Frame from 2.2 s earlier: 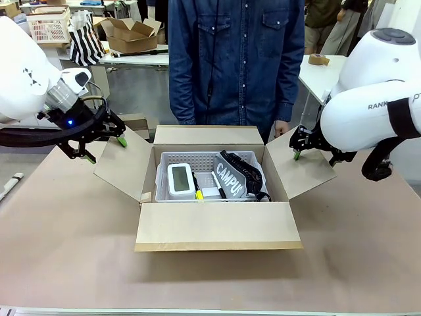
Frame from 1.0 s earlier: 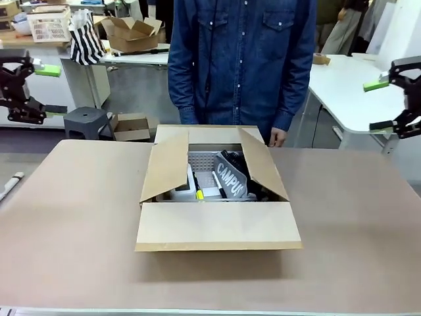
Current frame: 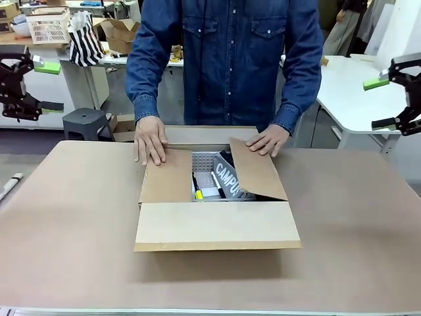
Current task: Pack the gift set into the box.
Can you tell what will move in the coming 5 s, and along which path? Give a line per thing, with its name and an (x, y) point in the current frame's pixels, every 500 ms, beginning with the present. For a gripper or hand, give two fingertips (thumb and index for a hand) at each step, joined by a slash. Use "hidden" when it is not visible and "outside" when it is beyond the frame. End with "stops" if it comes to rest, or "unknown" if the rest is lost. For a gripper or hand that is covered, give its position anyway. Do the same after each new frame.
hand on the left: (166, 144)/(164, 161) (164, 139)/(164, 163) (150, 140)/(156, 163) (137, 162)/(141, 181) (119, 176)/(144, 201) (164, 185)/(159, 213) (173, 166)/(151, 183) (181, 153)/(158, 164) (192, 144)/(170, 149) stops
hand on the right: (247, 144)/(251, 149) (250, 145)/(245, 152) (243, 147)/(250, 152) (232, 146)/(243, 154) (228, 145)/(237, 157) (226, 145)/(237, 157) (248, 158)/(252, 169) (249, 164)/(259, 176) (245, 167)/(264, 182) (241, 147)/(259, 157) (243, 147)/(259, 157)

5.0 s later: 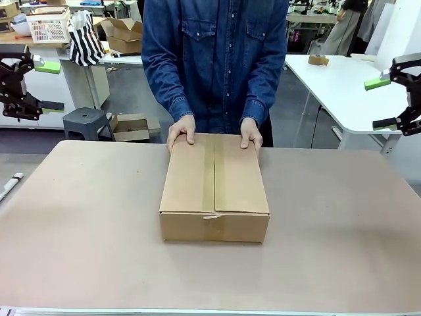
hand on the left: (191, 144)/(170, 153) (191, 144)/(170, 153) (191, 144)/(170, 153) (191, 143)/(170, 152) (192, 143)/(171, 152) (191, 144)/(170, 152) (191, 142)/(170, 151) (191, 143)/(169, 152) (192, 144)/(170, 152) (190, 140)/(170, 150) (189, 126)/(174, 140)
hand on the right: (243, 147)/(259, 157) (243, 148)/(259, 157) (243, 147)/(259, 157) (243, 147)/(258, 156) (244, 147)/(259, 157) (243, 147)/(259, 157) (243, 147)/(258, 156) (243, 147)/(258, 156) (244, 148)/(259, 157) (245, 144)/(258, 154) (258, 130)/(260, 142)
robot's left gripper: (60, 71)/(63, 106) (60, 71)/(63, 106) (86, 73)/(84, 102) (178, 89)/(167, 89) (184, 100)/(172, 93) (203, 163)/(206, 136) (192, 180)/(195, 156) (194, 185)/(194, 164) stops
robot's right gripper: (372, 126)/(363, 88) (372, 126)/(363, 88) (351, 123)/(339, 90) (262, 124)/(253, 119) (260, 127)/(259, 132) (216, 118)/(217, 142) (219, 174)/(225, 197) (228, 168)/(233, 191) (234, 170)/(237, 191) stops

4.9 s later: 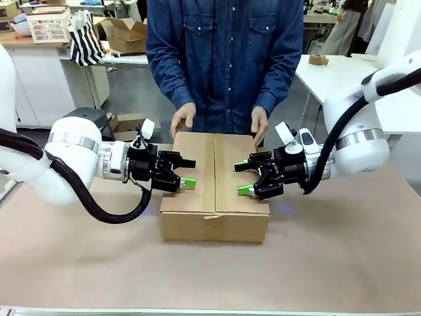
roll of brown packing tape: (318, 60) (318, 60) (318, 60) (311, 62) (292, 67) (266, 77) (247, 89) (236, 88) (225, 99) (224, 114) (223, 122)
hand on the left: (189, 126)/(174, 140) outside outside (254, 116)/(259, 122) (269, 85)/(277, 97) (260, 66)/(266, 76) (230, 60)/(230, 64) (221, 93)/(216, 98) (219, 184)/(206, 192) (217, 215)/(202, 226) (233, 230)/(215, 235)
hand on the right: (254, 132)/(255, 145) (276, 123)/(280, 130) (298, 82)/(305, 87) (304, 59)/(313, 63) (285, 61)/(292, 68) (262, 65)/(268, 76) (249, 72)/(252, 87) (238, 73)/(242, 90) (226, 90)/(235, 103) (226, 109)/(234, 121) (225, 120)/(233, 131)

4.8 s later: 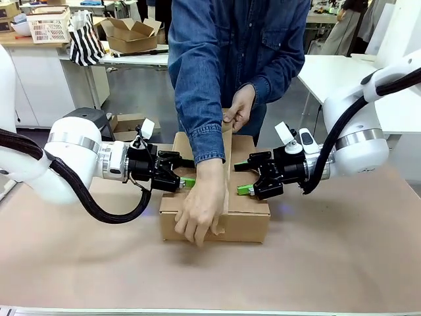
roll of brown packing tape: (223, 122) (222, 120) (219, 115) (217, 118) (216, 128) (227, 128) (248, 137) (261, 149) (259, 151) (263, 149) hidden
hand on the left: (216, 233)/(200, 246) (242, 224)/(222, 232) (243, 212)/(222, 235) (234, 179)/(223, 208) (219, 132)/(222, 146) (216, 132)/(221, 142) (202, 133)/(203, 142) (190, 133)/(185, 143) outside outside outside
hand on the right: (226, 120)/(233, 131) (223, 116)/(231, 128) (217, 108)/(226, 122) (217, 114)/(224, 123) (217, 126)/(222, 133) (226, 123)/(229, 131) (244, 134)/(251, 140) (257, 145)/(265, 149) (255, 144)/(260, 149) (258, 145)/(266, 149) (261, 146)/(269, 150)
robot's left gripper: (197, 183)/(196, 164) (197, 183)/(196, 163) (197, 183)/(196, 163) (197, 184)/(196, 164) (197, 184)/(196, 164) (197, 184)/(196, 164) (197, 184)/(196, 164) (197, 184)/(196, 164) (197, 184)/(196, 164) (197, 184)/(196, 164) (195, 175)/(196, 158)
robot's right gripper: (234, 170)/(237, 190) (234, 169)/(237, 190) (234, 169)/(237, 190) (234, 169)/(237, 190) (234, 169)/(237, 190) (234, 169)/(237, 190) (234, 169)/(237, 190) (234, 169)/(237, 190) (234, 169)/(237, 190) (234, 169)/(237, 190) (234, 163)/(240, 181)

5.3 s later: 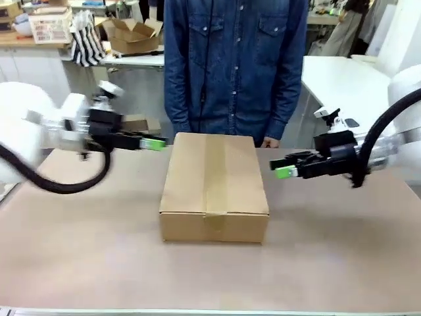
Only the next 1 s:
robot's left gripper: (162, 146)/(167, 141) (84, 148)/(97, 158) (98, 146)/(110, 154)
robot's right gripper: (271, 165)/(277, 170) (365, 176)/(362, 163) (362, 174)/(359, 161)

